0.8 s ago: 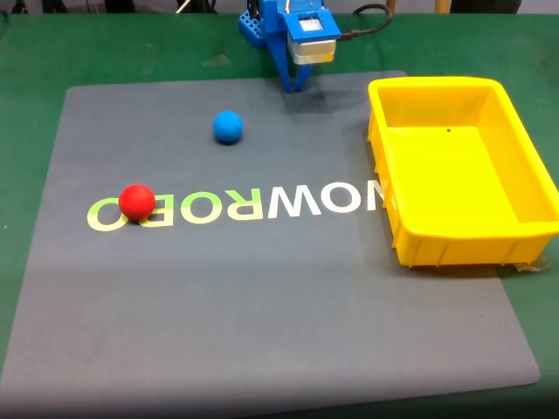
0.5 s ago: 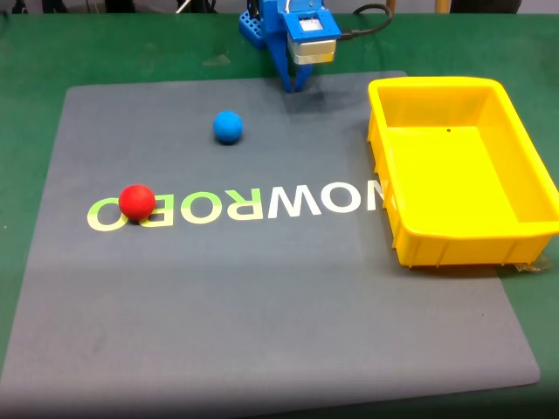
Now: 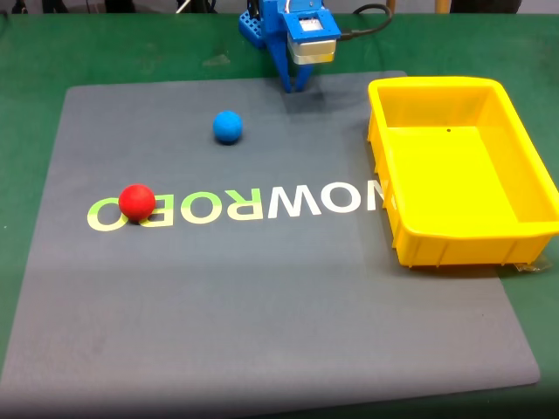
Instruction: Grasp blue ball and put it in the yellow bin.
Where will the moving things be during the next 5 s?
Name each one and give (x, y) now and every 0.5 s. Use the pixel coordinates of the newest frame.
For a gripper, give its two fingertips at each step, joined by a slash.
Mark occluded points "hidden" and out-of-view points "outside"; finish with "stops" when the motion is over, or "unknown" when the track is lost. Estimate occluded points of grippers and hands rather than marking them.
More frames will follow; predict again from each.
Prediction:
blue ball: (227, 127) (227, 127) (223, 127) (218, 127) (214, 127) (290, 94) (386, 65) (463, 71) (454, 153) (486, 178) (487, 177)
blue robot gripper: (288, 92)/(299, 90) (228, 88)/(284, 95) (220, 106)/(264, 110) (213, 123)/(244, 125) (205, 141)/(224, 140) (279, 109)/(305, 106) (373, 81)/(403, 77) (452, 89)/(477, 78) (454, 94)/(499, 72) (411, 66)/(467, 48) (306, 92)/(321, 88)

